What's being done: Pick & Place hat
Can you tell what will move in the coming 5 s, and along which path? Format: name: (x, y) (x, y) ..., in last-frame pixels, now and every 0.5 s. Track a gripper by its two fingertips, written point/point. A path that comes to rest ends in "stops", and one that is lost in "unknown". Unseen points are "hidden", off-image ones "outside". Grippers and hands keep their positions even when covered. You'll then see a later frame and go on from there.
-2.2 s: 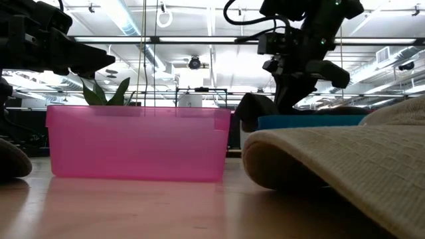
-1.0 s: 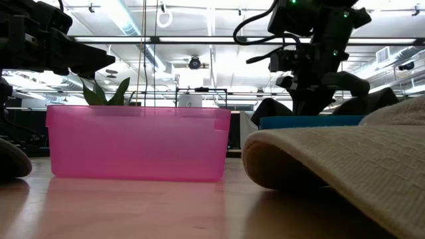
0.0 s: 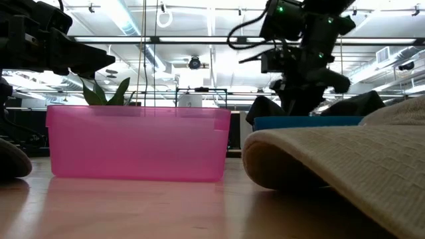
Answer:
black cap: (316, 118) (318, 118) (319, 118) (322, 119) (325, 120) (325, 119) (325, 119) (325, 119) (323, 123) stops
robot's right gripper: (287, 131)/(282, 129) (292, 117)/(285, 117) (257, 94)/(253, 96) (282, 115)/(274, 116) (285, 142)/(278, 142) (274, 110)/(267, 112) (318, 88)/(312, 94) (353, 85)/(349, 90) (360, 125)/(356, 130) (362, 133)/(360, 138) (300, 100)/(301, 102)

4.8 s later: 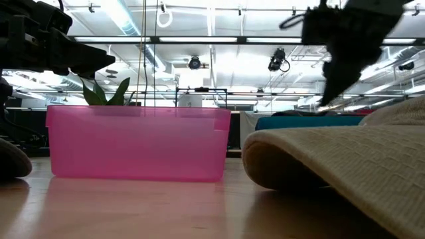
robot's right gripper: (323, 100)/(321, 106) (299, 120)/(302, 121) (292, 127)/(295, 127) (276, 105)/(278, 108) (284, 126)/(282, 128) (279, 108)/(277, 112) (328, 95)/(324, 101) (344, 95)/(341, 102) (346, 95)/(343, 98) (350, 110)/(350, 111) (362, 134)/(361, 134)

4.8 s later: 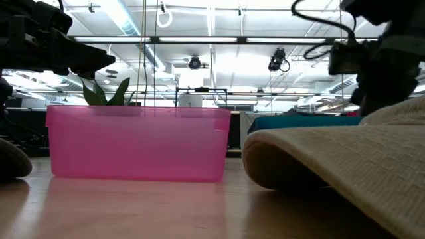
robot's right gripper: (360, 135)/(360, 135) (344, 110)/(343, 110) (289, 68)/(288, 68) (271, 18)/(270, 18) outside outside outside outside (341, 24)/(340, 25) (337, 57)/(336, 57) (335, 64)/(335, 64)

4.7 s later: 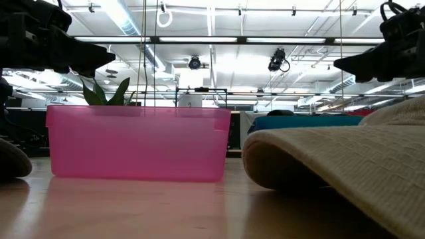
robot's left gripper: (115, 56)/(108, 52) (114, 40)/(107, 34) (112, 21)/(104, 9) outside outside outside outside outside outside (8, 7)/outside outside

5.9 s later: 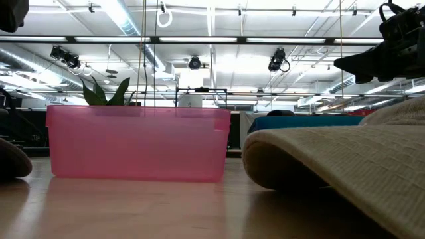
gray baseball cap: (9, 159) (11, 160) (9, 162) (16, 110) (24, 57) (32, 31) (50, 38) (74, 54) (82, 66) (94, 75) (119, 73)
pink plastic bin: (138, 143) (138, 143) (138, 143) (152, 143) (166, 143) (172, 143) stops
robot's left gripper: outside outside outside outside outside outside outside outside (97, 33)/(97, 33) (107, 53)/(107, 53) (132, 50)/(132, 50)
robot's right gripper: (335, 64)/(335, 64) (335, 64)/(335, 64) (335, 64)/(335, 64) (335, 64)/(335, 64) (335, 64)/(335, 64) (335, 64)/(335, 64) (353, 2)/(352, 3) outside outside outside outside

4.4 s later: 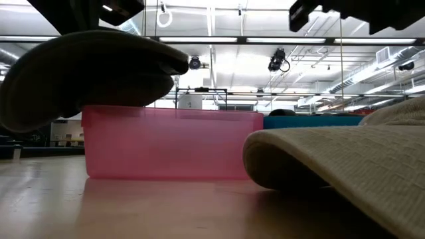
gray baseball cap: (90, 76) (114, 73) (138, 71) (151, 79) (156, 82) (158, 83) (161, 84) (168, 79) (194, 69) (237, 57) (300, 56)
pink plastic bin: (172, 143) (173, 143) (175, 143) (182, 143) (186, 143) stops
robot's left gripper: (104, 52)/(104, 52) (126, 53)/(126, 52) (138, 53)/(138, 53) (149, 63)/(149, 63) (151, 63)/(151, 63) (153, 63)/(153, 63) (155, 65)/(154, 65) (160, 64)/(158, 64) (178, 55)/(170, 57) (169, 5)/(158, 3) outside
robot's right gripper: outside outside outside outside/(212, 17) (186, 22)/(178, 43) (185, 47)/(179, 63) (181, 59)/(179, 64) (183, 56)/(183, 57) (210, 41)/(210, 41) (252, 28)/(251, 28) (325, 34)/(324, 35)

